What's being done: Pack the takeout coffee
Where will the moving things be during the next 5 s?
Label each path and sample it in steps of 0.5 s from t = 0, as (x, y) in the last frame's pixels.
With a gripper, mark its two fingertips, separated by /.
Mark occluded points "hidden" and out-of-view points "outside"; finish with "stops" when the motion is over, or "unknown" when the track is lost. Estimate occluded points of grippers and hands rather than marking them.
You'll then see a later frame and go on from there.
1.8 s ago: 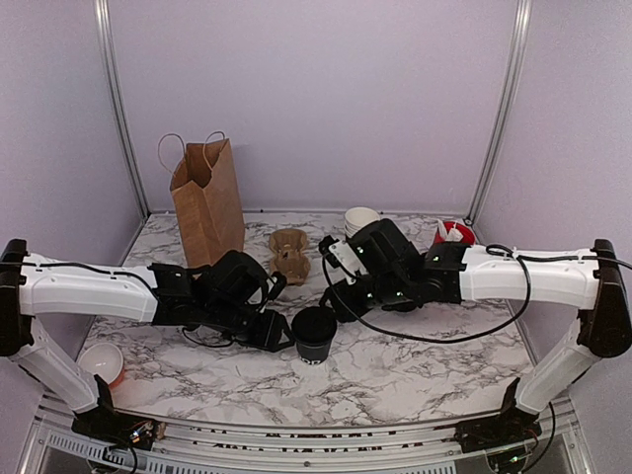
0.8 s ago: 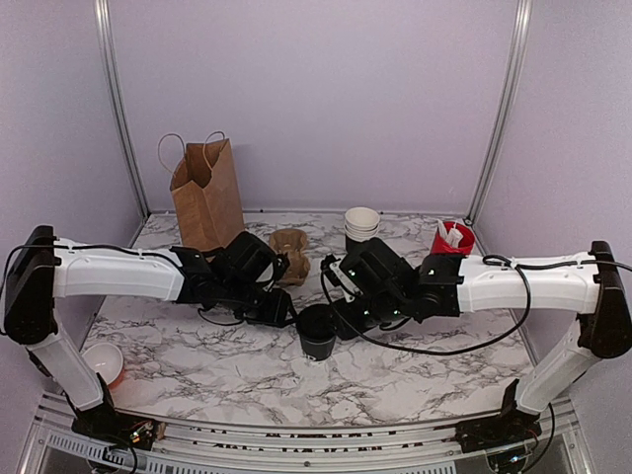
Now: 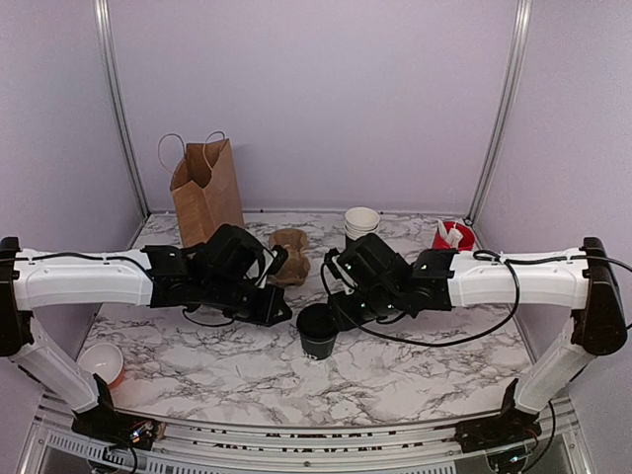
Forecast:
robot's left gripper: (289, 315)/(290, 315) (300, 334)/(301, 334) (303, 317)/(303, 317) (301, 345)/(302, 345) (308, 303)/(309, 303) (316, 327)/(317, 327) (307, 323)/(308, 323) (311, 318)/(312, 318) (312, 323)/(313, 323) (308, 310)/(309, 311) (308, 331)/(310, 331)
robot's right gripper: (327, 315)/(341, 310) (327, 315)/(341, 310) (327, 316)/(341, 311) (328, 314)/(343, 309) (327, 316)/(341, 311) (328, 316)/(342, 311) (325, 307)/(341, 302) (329, 299)/(340, 296) (326, 325)/(335, 324) (319, 300)/(334, 297) (316, 327)/(330, 324)

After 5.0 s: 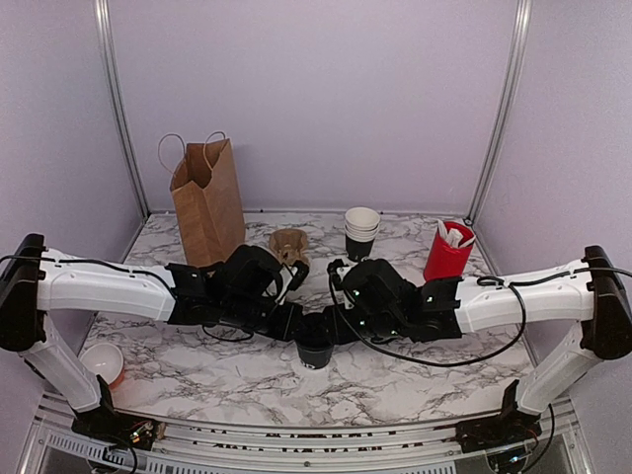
black lidded coffee cup: (315, 340) (315, 341) (314, 342) (313, 343) (314, 344) (315, 345) (318, 341) (300, 322) (292, 315) stops
robot's left gripper: (308, 331)/(310, 331) (310, 308)/(312, 308) (312, 331)/(314, 331) (307, 302)/(311, 303) (310, 334)/(315, 336) (311, 301)/(319, 303) (288, 374)/(296, 377) (301, 327)/(309, 329) (268, 296)/(286, 299) (264, 285)/(289, 286) (267, 293)/(291, 294)
robot's right gripper: (316, 327)/(330, 324) (318, 312)/(334, 308) (318, 331)/(334, 328) (317, 304)/(335, 299) (316, 332)/(332, 328) (319, 309)/(337, 304) (308, 337)/(325, 333) (316, 330)/(335, 324) (310, 313)/(344, 301) (302, 322)/(335, 306) (289, 339)/(320, 320)

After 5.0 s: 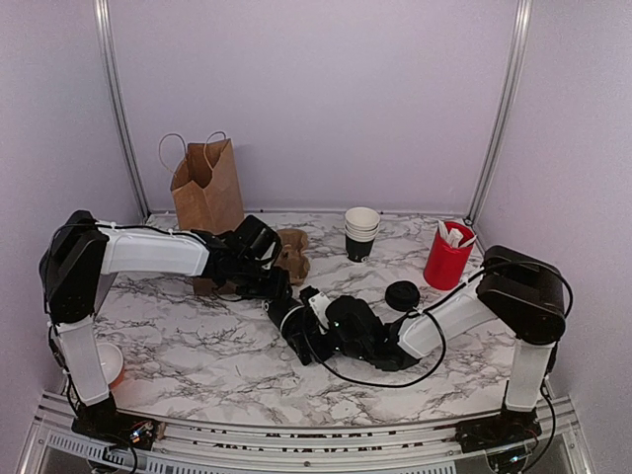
black lidded coffee cup: (291, 319) (291, 318) (290, 317) (294, 307) (307, 312) (371, 312) (439, 330) (449, 345) (445, 346) (439, 337) (433, 327)
robot's left gripper: (267, 294)/(290, 294) (268, 293)/(288, 293) (268, 292)/(288, 292) (273, 280)/(298, 281) (275, 262)/(309, 262) (263, 242)/(296, 240) (251, 250)/(283, 248) (248, 255)/(279, 254) (245, 250)/(275, 250) stops
robot's right gripper: (289, 340)/(319, 321) (288, 337)/(313, 321) (287, 338)/(313, 321) (293, 327)/(320, 311) (311, 333)/(338, 317) (378, 328)/(406, 317) (439, 338)/(469, 333) (442, 352)/(472, 347) (438, 350)/(467, 344) (430, 341)/(466, 334) (427, 337)/(463, 329)

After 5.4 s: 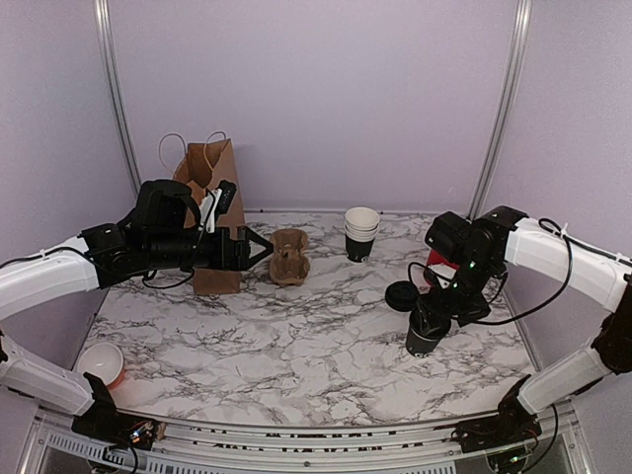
brown paper bag: (210, 216) (210, 216) (210, 216) (210, 216) (213, 215) (214, 213) (213, 213) (208, 211) (193, 207) (191, 223) (175, 215)
robot's left gripper: (243, 249)/(272, 248) (242, 247)/(271, 246) (219, 189)/(250, 178) (129, 163)/(164, 144) (157, 193)/(179, 185) (166, 179)/(182, 174) (161, 179)/(186, 171) (174, 180)/(181, 178) (162, 163)/(162, 163) (146, 189)/(147, 189) (126, 187)/(127, 187)
robot's right gripper: (423, 332)/(458, 324) (422, 321)/(457, 314) (413, 270)/(447, 269) (404, 253)/(435, 254) (398, 245)/(429, 245) (395, 240)/(424, 241) (393, 245)/(422, 245) (390, 250)/(420, 248) (361, 253)/(393, 244) (310, 248)/(338, 233) (280, 254)/(299, 241)

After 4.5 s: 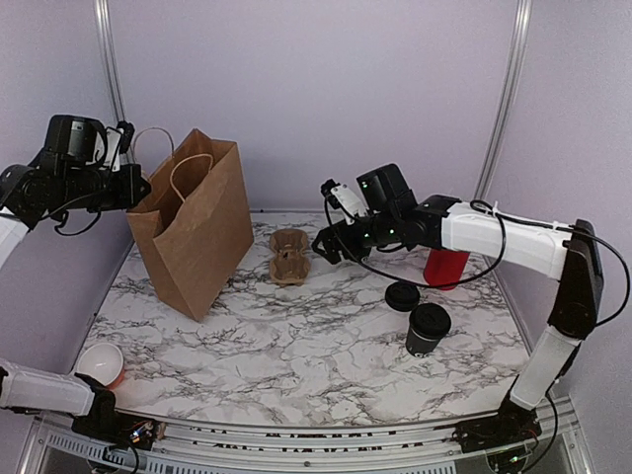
brown paper bag: (193, 223) (176, 215) (167, 213) (167, 214) (168, 214) (169, 218) (170, 219) (173, 221) (176, 223) stops
brown cardboard cup carrier: (288, 257) (288, 257) (286, 258) (290, 280) (307, 322) (309, 323) (294, 329) (285, 333) stops
robot's left gripper: (148, 188)/(148, 188) (127, 187)/(127, 187) (123, 190)/(124, 190) (123, 191)/(124, 191) (124, 191)/(124, 191) (125, 195)/(126, 195) (127, 195)/(128, 195) (132, 198)/(133, 198) (134, 198)/(134, 198) stops
robot's right gripper: (313, 248)/(342, 233) (280, 251)/(300, 238) (281, 275)/(290, 269) (294, 291)/(301, 287) (324, 347)/(332, 340) (321, 330)/(340, 314) (302, 356)/(326, 339) (275, 333)/(298, 309) (279, 344)/(292, 317) (282, 346)/(292, 320) (284, 348)/(291, 328)

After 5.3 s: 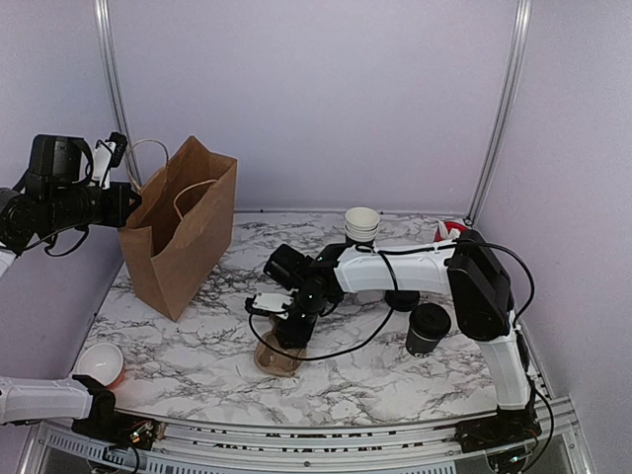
brown paper bag: (179, 226) (183, 233) (202, 245) (229, 258) (249, 263) (249, 256) (245, 247) (265, 272) (275, 264) stops
brown cardboard cup carrier: (284, 339) (282, 327) (297, 286) (321, 227) (305, 191) (280, 231) (276, 272) (269, 283) (279, 275) (276, 277) (281, 274)
robot's left gripper: (138, 200)/(139, 200) (141, 202)/(142, 202) (169, 214)/(170, 214) (204, 227)/(205, 228) (225, 231)/(226, 231) (223, 227)/(224, 227) (221, 222)/(221, 222) (240, 256)/(241, 256) (238, 240)/(239, 240) (267, 244)/(268, 244) (291, 256)/(291, 256)
robot's right gripper: (283, 347)/(290, 331) (283, 339)/(289, 327) (284, 285)/(294, 273) (326, 222)/(342, 212) (308, 180)/(324, 173) (275, 231)/(285, 223) (275, 271)/(285, 264) (265, 281)/(278, 270) (279, 272)/(293, 262) (278, 275)/(292, 266) (288, 268)/(302, 259)

